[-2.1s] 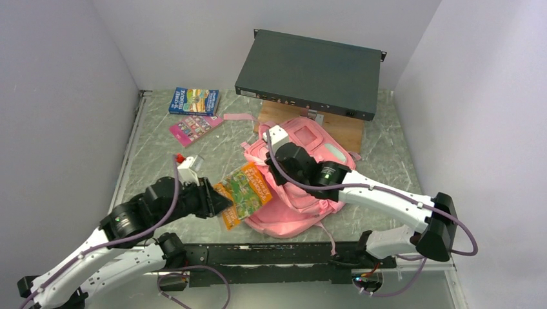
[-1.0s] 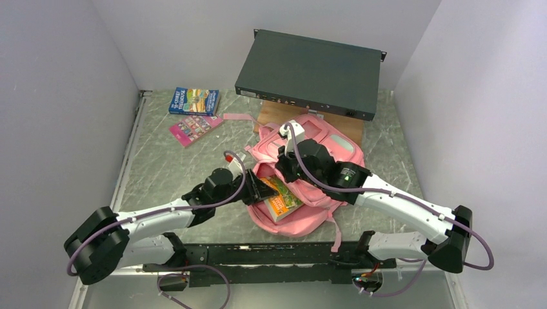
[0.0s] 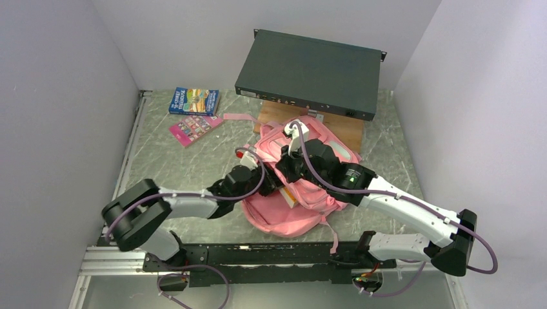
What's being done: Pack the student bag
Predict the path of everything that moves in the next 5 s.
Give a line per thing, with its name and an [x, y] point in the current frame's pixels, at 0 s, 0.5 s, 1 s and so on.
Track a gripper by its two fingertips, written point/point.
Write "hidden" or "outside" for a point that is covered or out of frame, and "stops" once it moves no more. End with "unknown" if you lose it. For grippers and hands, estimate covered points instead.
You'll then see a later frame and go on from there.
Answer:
robot's left gripper: [288, 181]/[291, 180] [298, 171]/[301, 168] [286, 192]/[298, 181] [286, 192]/[291, 188] [285, 181]/[295, 177] [273, 190]/[286, 193] [212, 150]/[232, 150] [184, 140]/[193, 121] [178, 120]/[182, 100] [178, 113]/[184, 95] [183, 113]/[187, 97]
robot's right gripper: [277, 164]/[278, 164] [282, 162]/[282, 162] [283, 165]/[284, 165] [284, 166]/[284, 165] [283, 165]/[283, 165] [282, 172]/[286, 170] [273, 188]/[288, 179] [275, 185]/[291, 175] stops

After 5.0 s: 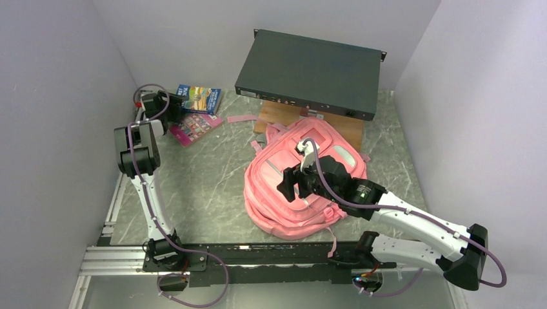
blue book: [198, 100] [200, 97] [201, 96] [202, 96] [203, 96] [203, 95] [202, 113] [210, 145] [213, 170] [223, 175] [243, 167]
robot's left gripper: [185, 112]/[188, 98] [193, 109]/[194, 98] [189, 114]/[191, 98] [188, 112]/[191, 95] [195, 107]/[197, 92] [197, 102]/[197, 100] [189, 113]/[189, 110] [193, 139]/[194, 135] [202, 176]/[203, 172] [202, 180]/[204, 175] [202, 167]/[209, 152]
robot's right gripper: [278, 186]/[295, 176] [277, 185]/[293, 175] [277, 184]/[293, 174] [277, 184]/[294, 174] [277, 184]/[294, 174] [277, 184]/[294, 173] [276, 184]/[293, 172] [259, 196]/[274, 177] [223, 206]/[238, 181] [223, 194]/[227, 189] [240, 182]/[244, 177]

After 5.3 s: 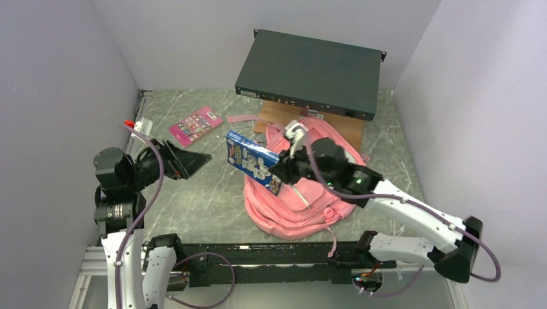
blue book: [255, 162] [257, 194] [253, 187] [218, 169] [192, 167] [201, 176] [217, 179] [233, 177] [244, 179] [250, 189] [262, 189]
robot's left gripper: [197, 153]/[210, 154] [232, 173]/[234, 188] [241, 200]/[240, 204] [207, 165]/[212, 167] [176, 178]/[183, 177] [193, 185]/[199, 183] [214, 188]/[219, 187] [226, 186]/[230, 185] [241, 184]/[243, 182] [240, 200]/[242, 198] [254, 195]/[256, 193]
robot's right gripper: [269, 170]/[273, 165] [278, 196]/[278, 193] [276, 195]/[275, 191] [278, 176]/[292, 167] [253, 207]/[265, 195] [258, 204]/[263, 199] [265, 187]/[266, 187] [273, 170]/[273, 170] [271, 165]/[272, 164] stops

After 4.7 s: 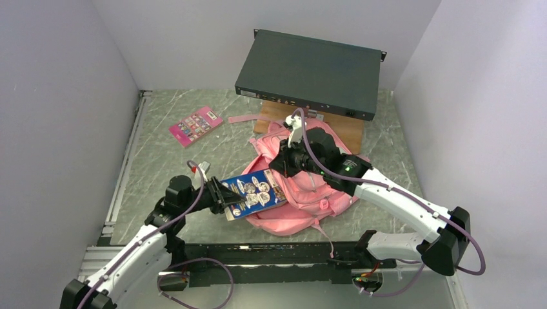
blue book: [254, 194] [267, 186] hidden hidden hidden [292, 172] hidden hidden hidden hidden hidden
robot's left gripper: [244, 201]/[245, 199] [263, 193]/[265, 190] [292, 172]/[293, 169] [297, 172]/[301, 164] [286, 183]/[298, 171] [283, 187]/[286, 185] [293, 182]/[297, 179] [274, 188]/[285, 185] [235, 184]/[248, 184] [189, 174]/[200, 155] [172, 161]/[181, 140]
robot's right gripper: [270, 164]/[271, 164] [269, 164]/[270, 164] [271, 164]/[271, 164] [274, 163]/[275, 162] [275, 163]/[275, 163] [275, 164]/[275, 164] [275, 163]/[276, 163] [274, 169]/[276, 168] [270, 193]/[280, 186] [270, 193]/[281, 185] [273, 192]/[284, 183]

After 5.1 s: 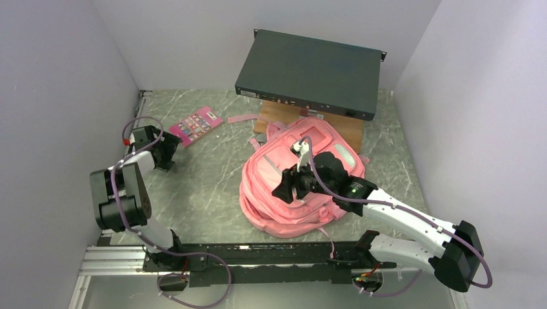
pink book: [196, 126] [196, 126] [197, 126] [198, 125] [198, 125] [198, 125] [200, 127] [203, 159] [198, 176] [195, 188] [194, 190]
robot's left gripper: [174, 161]/[182, 141] [181, 150]/[184, 139] [186, 145]/[187, 144] [191, 148]/[191, 148] [180, 127]/[187, 120] [181, 109]/[187, 99] [201, 109]/[204, 100] [209, 144]/[214, 135] [202, 173]/[210, 164] [158, 154]/[173, 146] [145, 161]/[160, 151]
robot's right gripper: [273, 192]/[284, 183] [270, 193]/[282, 184] [268, 192]/[279, 183] [266, 190]/[278, 182] [266, 191]/[278, 182] [268, 191]/[280, 182] [267, 189]/[279, 180] [266, 189]/[279, 179] [257, 190]/[271, 176] [220, 206]/[233, 179] [209, 218]/[209, 197]

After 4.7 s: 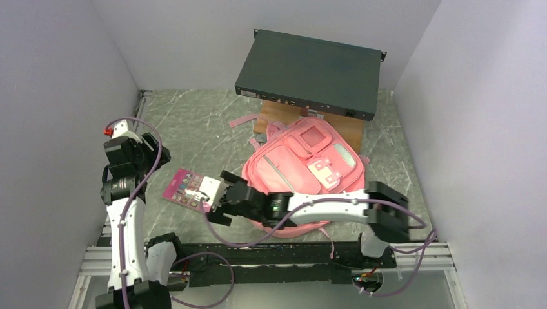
robot's left gripper: [152, 160]/[168, 150] [146, 161]/[160, 151] [148, 161]/[162, 152] [160, 170]/[172, 159] [181, 199]/[190, 185] [188, 205]/[193, 192] [184, 206]/[190, 191] [184, 205]/[190, 191] [187, 201]/[190, 192] [188, 192]/[192, 185] [191, 189]/[192, 188]
robot's right gripper: [213, 210]/[224, 183] [209, 219]/[208, 200] [209, 225]/[207, 210] [210, 212]/[211, 207] [212, 214]/[212, 214] [210, 214]/[212, 207] [209, 186]/[214, 175] [217, 177]/[221, 170] [217, 179]/[219, 175] [217, 180]/[219, 176] [218, 188]/[223, 176]

